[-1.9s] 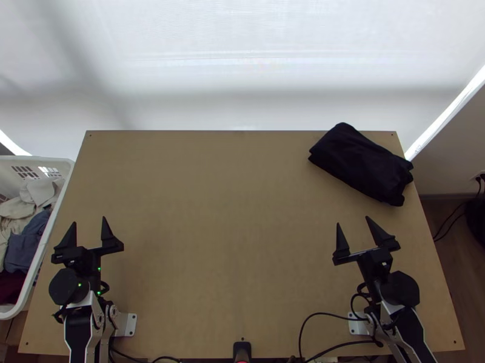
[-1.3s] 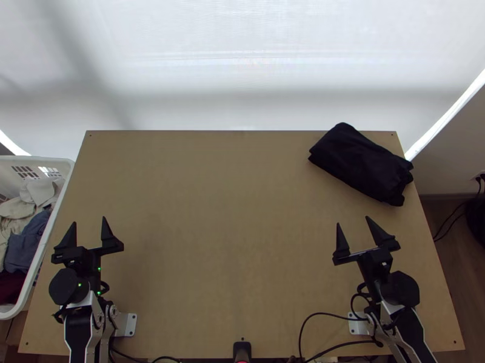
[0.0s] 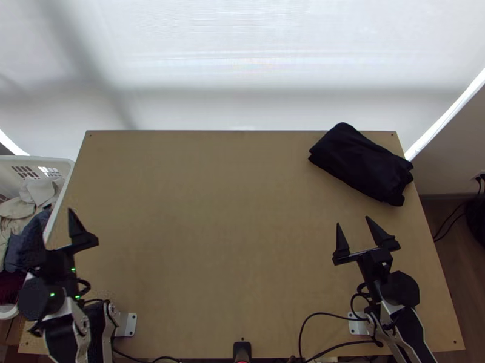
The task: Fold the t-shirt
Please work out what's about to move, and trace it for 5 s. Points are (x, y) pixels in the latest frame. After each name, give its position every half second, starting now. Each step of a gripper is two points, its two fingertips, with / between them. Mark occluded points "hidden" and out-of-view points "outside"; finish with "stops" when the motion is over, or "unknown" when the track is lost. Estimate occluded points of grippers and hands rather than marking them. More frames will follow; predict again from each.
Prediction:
beige t-shirt: (12, 218) (12, 218) (12, 218) (12, 218) (12, 217) (12, 213) (17, 198) (29, 164) (60, 151) (118, 169) (176, 187)
light grey garment: (38, 194) (38, 194) (38, 194) (38, 194) (38, 194) (38, 195) (40, 196) (45, 199) stops
robot's left gripper: (55, 211)/(55, 211) outside outside outside outside (2, 240)/(2, 240) outside outside (29, 90)/(29, 90) (136, 106)/(136, 106) (207, 160)/(207, 160)

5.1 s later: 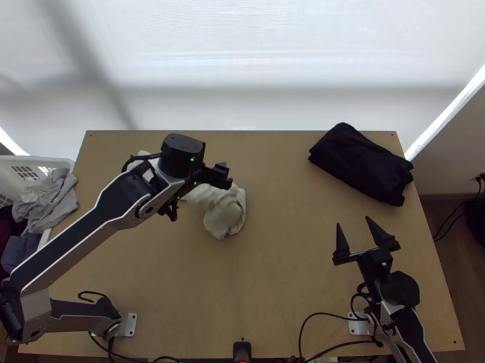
light grey garment: (48, 201) (48, 201) (48, 201) (47, 201) (47, 202) (30, 200) (22, 214) stops
robot's left gripper: (214, 157)/(214, 157) (130, 132)/(130, 132) (54, 169)/(54, 169) (45, 195)/(45, 195) (49, 199)/(49, 199) (11, 188)/(11, 188) outside (1, 153)/(1, 153) (108, 140)/(108, 140) (140, 169)/(140, 169) (135, 163)/(135, 163)

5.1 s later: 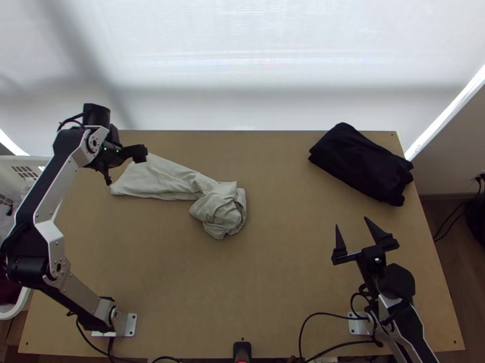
beige t-shirt: (187, 191) (187, 191) (187, 191) (187, 190) (194, 190) (217, 189) (220, 191) (220, 191) (220, 191) (223, 191) (225, 191)
robot's left gripper: (131, 160)/(131, 160) (124, 163)/(124, 163) (115, 157)/(115, 157) (109, 161)/(109, 161) (108, 160)/(108, 160) (111, 159)/(111, 159) (112, 159)/(112, 159) (110, 155)/(110, 155) (109, 155)/(109, 155) (109, 155)/(109, 155) (111, 151)/(111, 151)
robot's right gripper: (350, 220)/(350, 220) (301, 207)/(301, 207) (239, 202)/(239, 202) (223, 204)/(223, 204) (239, 179)/(239, 179) (290, 179)/(290, 179) (288, 159)/(288, 159) (267, 192)/(267, 192) (265, 201)/(265, 201) (285, 181)/(285, 181) (307, 177)/(307, 177)

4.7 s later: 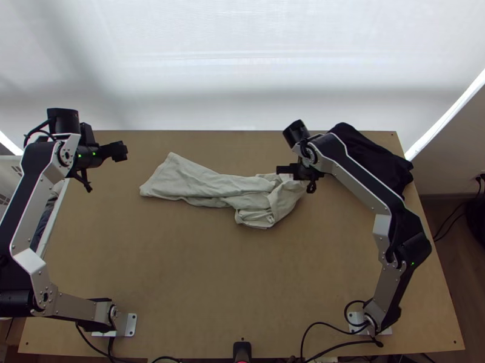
beige t-shirt: (225, 191) (225, 191) (226, 191) (226, 191) (226, 191) (228, 189) (230, 188) (230, 188) (230, 188) (231, 185) (233, 181)
robot's left gripper: (111, 154)/(111, 154) (111, 152)/(111, 152) (111, 152)/(111, 152) (110, 152)/(110, 152) (108, 152)/(108, 152) (107, 148)/(107, 148) (139, 156)/(139, 156) (160, 165)/(160, 165) (158, 167)/(158, 167) (163, 163)/(163, 163) (132, 91)/(132, 91)
robot's right gripper: (302, 175)/(302, 175) (309, 172)/(309, 172) (313, 170)/(313, 170) (309, 176)/(309, 176) (314, 175)/(314, 175) (312, 167)/(312, 167) (319, 144)/(319, 144) (317, 148)/(317, 148) (308, 147)/(317, 147) (312, 146)/(312, 146) (320, 122)/(320, 122)

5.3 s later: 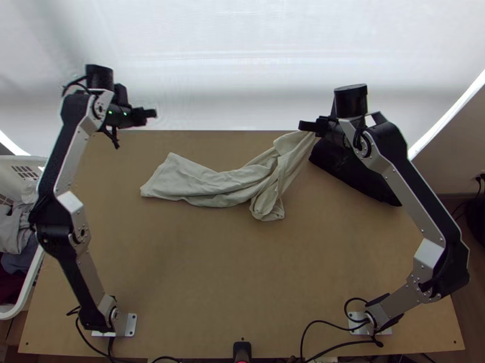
beige t-shirt: (233, 178) (233, 178) (233, 178) (235, 178) (239, 136) (239, 160) (251, 190) (249, 197) (246, 199) stops
robot's left gripper: (144, 119)/(144, 119) (154, 151)/(154, 151) (158, 165)/(158, 165) (165, 167)/(165, 167) (125, 88)/(125, 88) (136, 160)/(136, 160) (167, 234)/(167, 234) (183, 259)/(183, 259) (184, 229)/(184, 229) (172, 205)/(172, 205) (175, 205)/(175, 205)
robot's right gripper: (321, 120)/(321, 120) (322, 120)/(322, 120) (322, 119)/(322, 119) (322, 119)/(322, 119) (319, 103)/(352, 108) (333, 101)/(369, 106) (325, 123)/(360, 126) (330, 123)/(355, 125) (323, 123)/(358, 126) (318, 124)/(353, 126) (317, 123)/(352, 125)

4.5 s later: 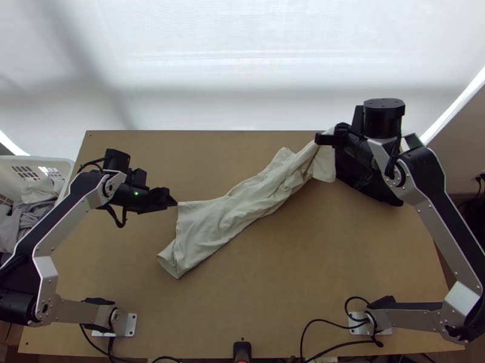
beige t-shirt: (244, 202) (244, 202) (244, 202) (242, 196) (233, 165) (224, 134) (229, 95) (226, 158) (224, 221) (227, 255) (230, 254)
robot's left gripper: (172, 205)/(172, 205) (175, 205)/(175, 205) (181, 206)/(181, 206) (180, 196)/(180, 196) (156, 152)/(156, 152) (92, 88)/(119, 74) (46, 57)/(73, 37) outside outside (67, 185)/(91, 172) (104, 182)/(127, 171)
robot's right gripper: (318, 124)/(353, 126) (317, 123)/(352, 125) (317, 123)/(352, 126) (322, 123)/(347, 125) (331, 118)/(341, 119) (365, 70)/(374, 72) (395, 5)/(406, 8) outside outside (354, 178)/(362, 177) (323, 161)/(330, 162)

